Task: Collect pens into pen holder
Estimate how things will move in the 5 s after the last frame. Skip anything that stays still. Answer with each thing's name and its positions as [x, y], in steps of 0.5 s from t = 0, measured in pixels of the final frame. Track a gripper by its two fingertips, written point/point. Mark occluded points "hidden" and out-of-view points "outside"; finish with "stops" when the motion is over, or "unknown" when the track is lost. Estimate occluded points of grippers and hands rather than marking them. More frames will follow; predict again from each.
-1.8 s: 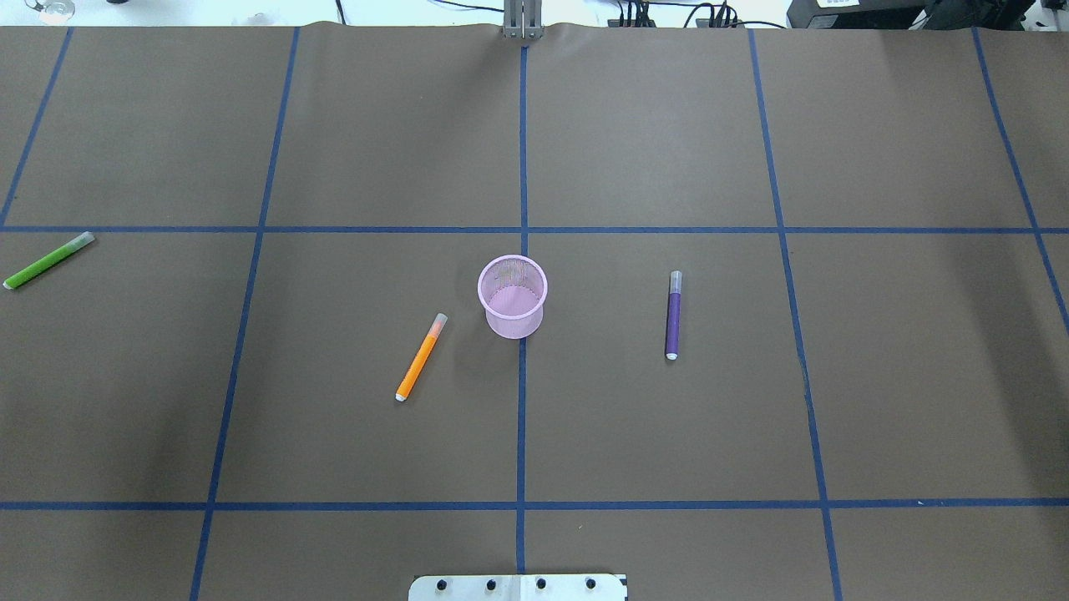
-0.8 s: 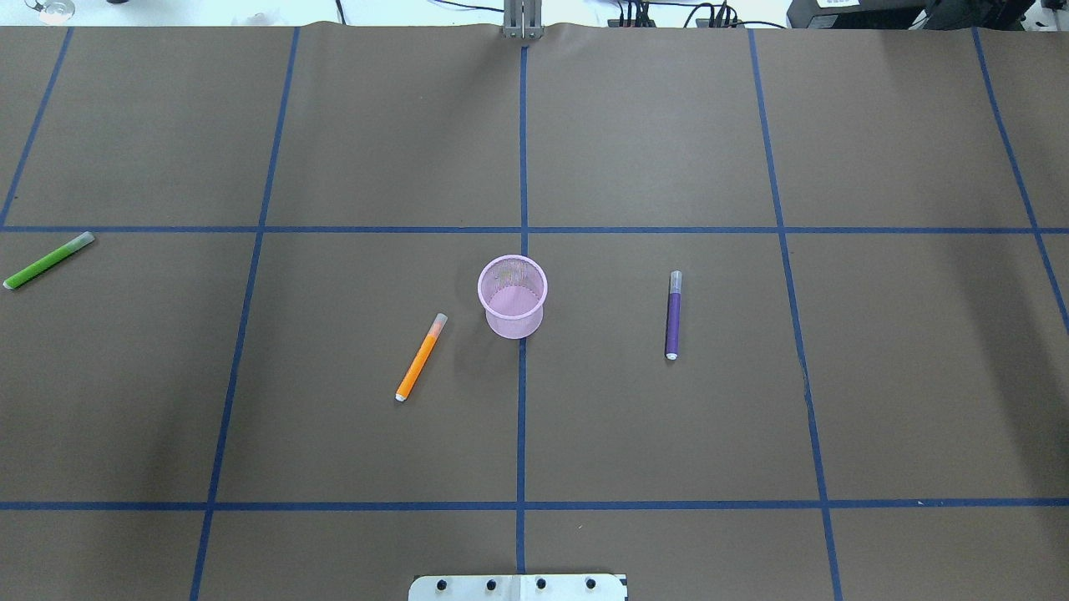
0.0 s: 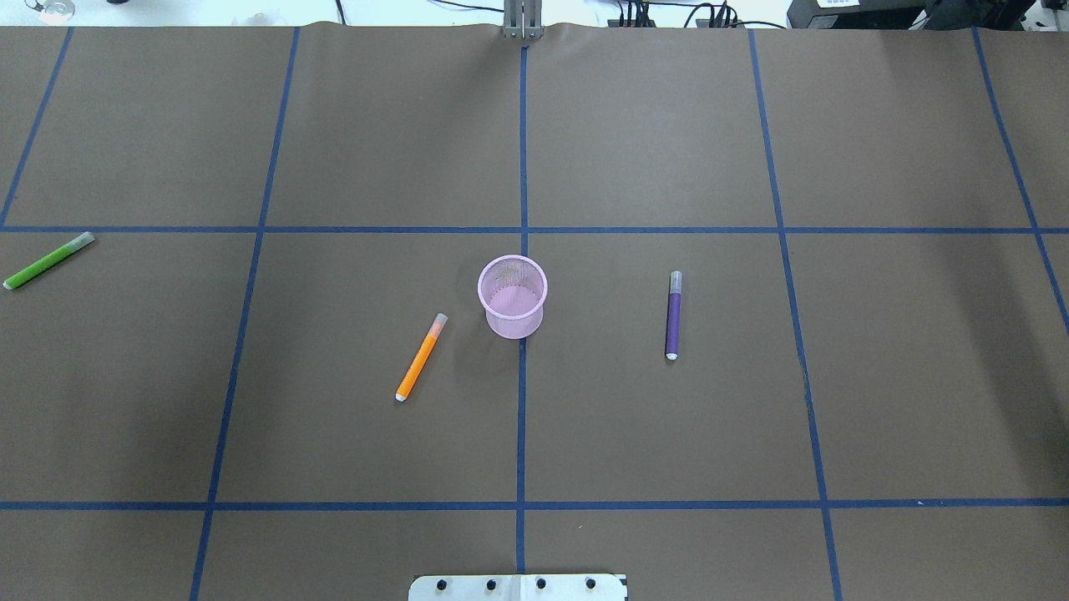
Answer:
robot's left gripper: outside outside outside/[46, 239] [16, 212]/[59, 242] [29, 223]/[68, 251] [41, 233]/[76, 260] [46, 238]/[76, 262] [49, 242]/[74, 262] [51, 245]/[73, 262] stops

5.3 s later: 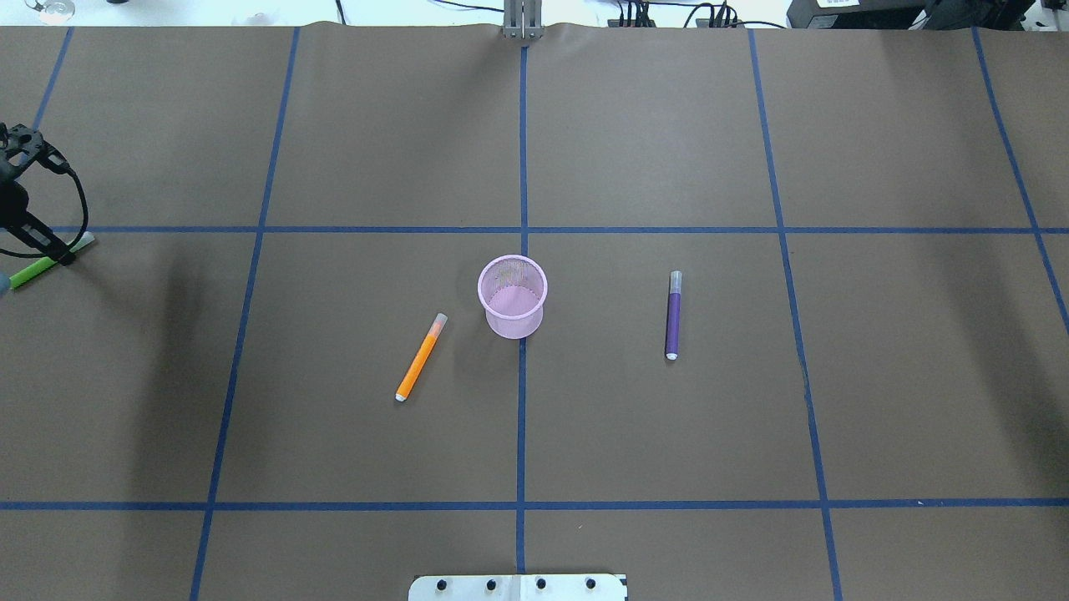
green pen: [48, 260] [49, 260] [66, 243] [149, 153] [233, 63] [293, 6] [311, 9] [328, 12] [339, 14] [338, 16] [365, 37]
robot's left gripper: [56, 250]/[72, 262] [61, 254]/[68, 259] [70, 219]/[79, 224] [114, 95]/[126, 97] outside outside outside stops

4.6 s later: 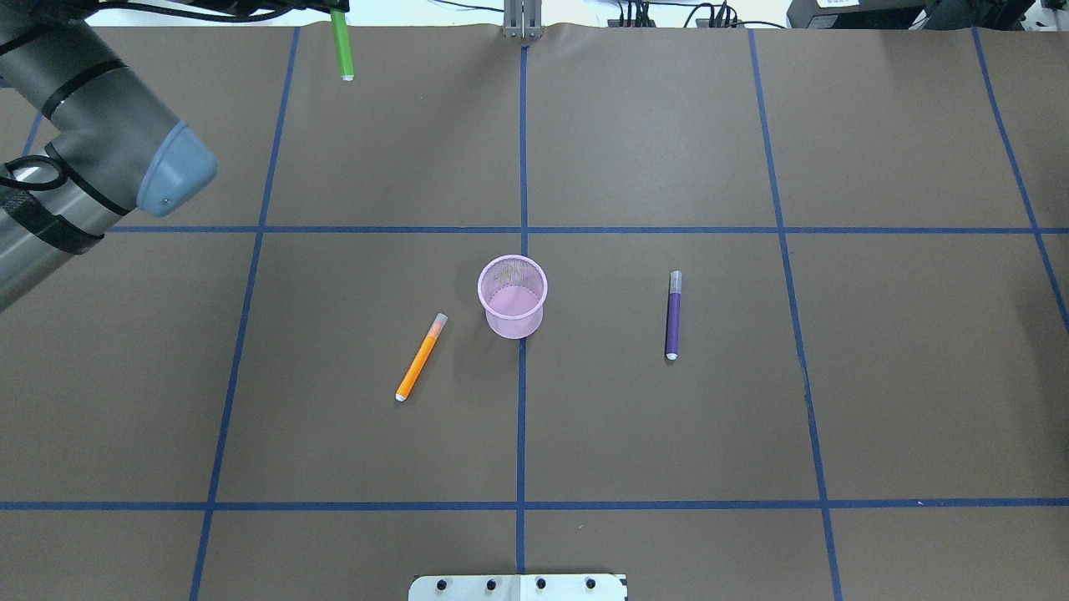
green pen: [337, 17] [377, 45] [417, 73] [466, 141] [501, 230] [507, 255] [515, 272] [523, 285] stops
yellow pen: hidden hidden hidden hidden [1037, 151] [1032, 143] [999, 104] [946, 68] [831, 88] [747, 122] [664, 157]
robot's left gripper: [336, 4]/[347, 3] [338, 1]/outside [420, 53]/[431, 52] [480, 161]/[490, 161] [499, 217]/[509, 218] [507, 250]/[517, 252] [505, 253]/[539, 261] [468, 247]/[523, 259] [409, 250]/[470, 258] [378, 285]/[438, 297] [393, 332]/[450, 348]
robot's right gripper: outside outside outside [1043, 170]/[1053, 168] [1025, 131]/[1035, 130] [1019, 120]/[1029, 118] [1004, 88]/[1013, 86] [942, 39]/[950, 40] [821, 63]/[829, 64] [726, 101]/[735, 101] [646, 141]/[656, 140]

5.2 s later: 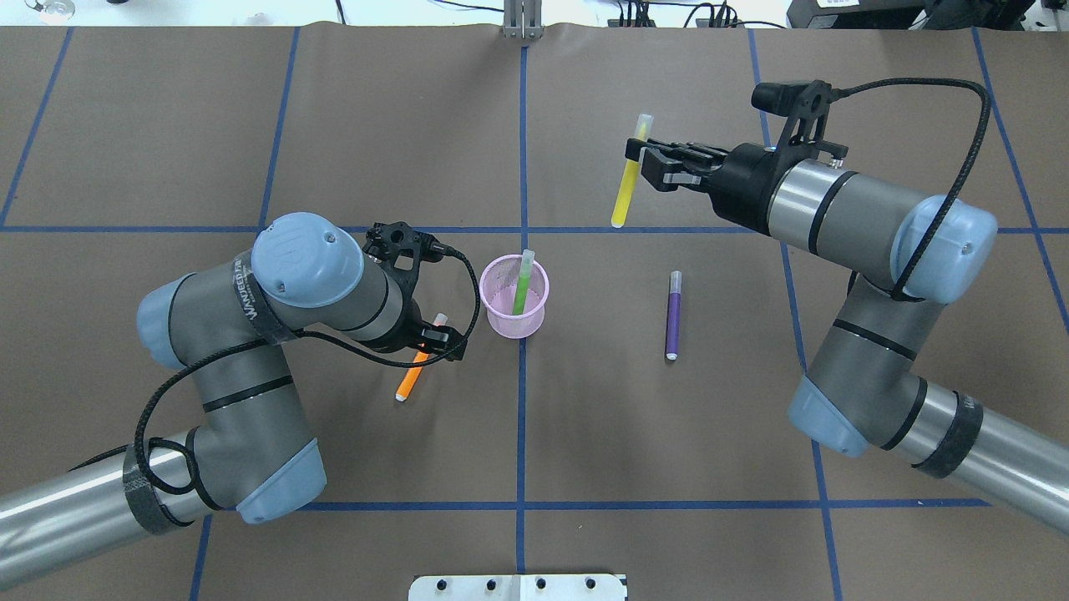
yellow pen: [631, 170] [608, 170] [598, 167] [596, 167] [596, 166] [597, 165] [598, 164] [595, 165] [580, 167] [548, 203] [513, 249]
orange pen: [421, 357] [421, 357] [421, 357] [421, 357] [421, 357] [421, 357] [421, 357] [424, 351] [411, 308] [380, 242] [345, 170]
robot's left gripper: [397, 338]/[452, 354] [401, 342]/[449, 355] [411, 340]/[455, 352] [416, 339]/[453, 350] [418, 340]/[449, 350] [420, 342]/[444, 350] [421, 342]/[441, 349] [428, 338]/[438, 341] [403, 269]/[414, 271] [363, 187]/[375, 188] [344, 147]/[356, 148]
robot's right gripper: [624, 147]/[634, 146] [597, 144]/[607, 143] [593, 143]/[603, 142] [591, 141]/[601, 140] [591, 140]/[601, 139] [592, 140]/[602, 138] [592, 140]/[603, 139] [590, 140]/[600, 139] [562, 144]/[573, 143] [513, 185]/[525, 182] [498, 231]/[510, 229]

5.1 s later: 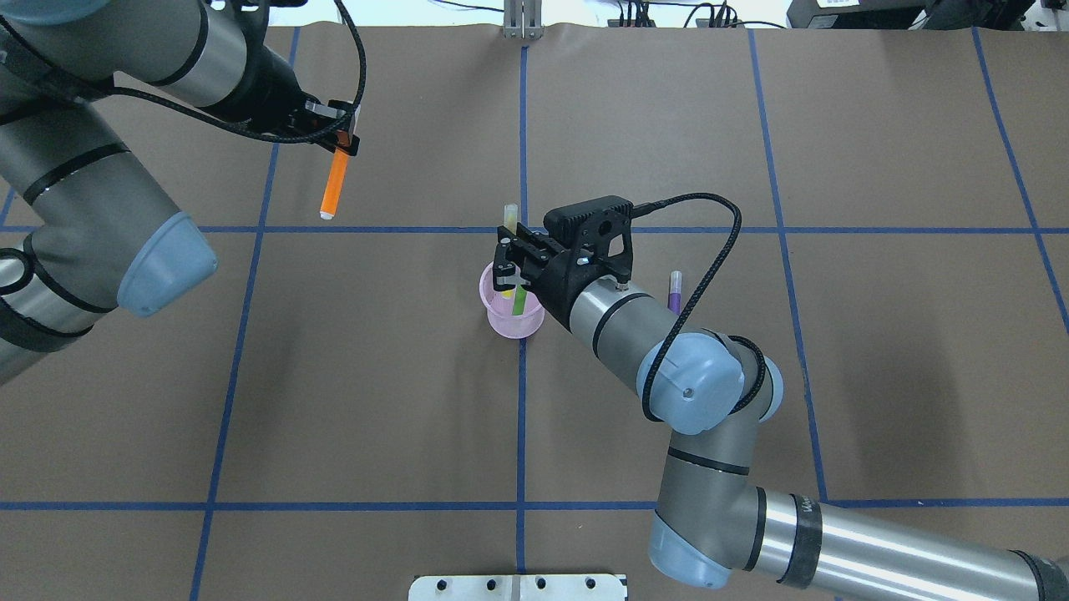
yellow pen: [509, 254] [509, 265] [509, 276] stops
orange pen: [341, 162] [346, 134] [352, 106] [368, 94] [416, 126] [439, 154] [454, 190] [476, 237] [489, 256] [496, 257] [499, 257]
robot's left gripper: [343, 146]/[355, 148] [344, 137]/[356, 138] [351, 83]/[363, 85] [376, 49]/[388, 48] [427, 108]/[437, 106] [437, 138]/[447, 137] [448, 169]/[458, 168] [477, 225]/[487, 225] [490, 239]/[500, 239] stops
robot's right gripper: [500, 233]/[512, 230] [484, 242]/[522, 232] [519, 248]/[590, 237] [624, 260]/[695, 261] [649, 262]/[717, 269] [652, 269]/[714, 278] [649, 284]/[708, 292] stops

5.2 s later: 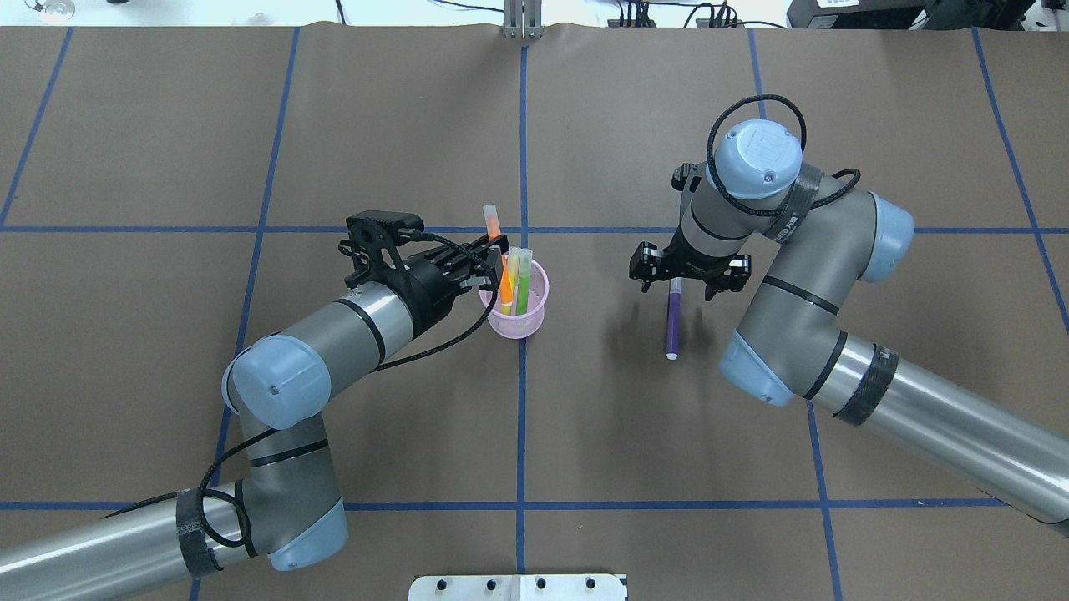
orange pen: [499, 257] [503, 279] stops
purple pen: [673, 316] [673, 316] [673, 316] [674, 316] [674, 305] [674, 291] [673, 277] [633, 263] [593, 248] [552, 234] [533, 253]
robot's left gripper: [496, 239]/[507, 240] [474, 239]/[523, 245] [473, 237]/[526, 244] [472, 237]/[526, 243] [472, 237]/[525, 243] [471, 234]/[524, 241] [437, 208]/[489, 214] [280, 176]/[330, 174] [111, 151]/[171, 159] outside/[64, 179] outside/[45, 192]
robot's right gripper: [644, 290]/[702, 298] [643, 296]/[701, 303] [647, 301]/[702, 308] [659, 306]/[690, 309] [670, 308]/[680, 309] [671, 305]/[682, 306] [665, 268]/[676, 269] [641, 205]/[653, 207] [575, 194]/[588, 193] [542, 219]/[555, 217] [523, 234]/[535, 232]

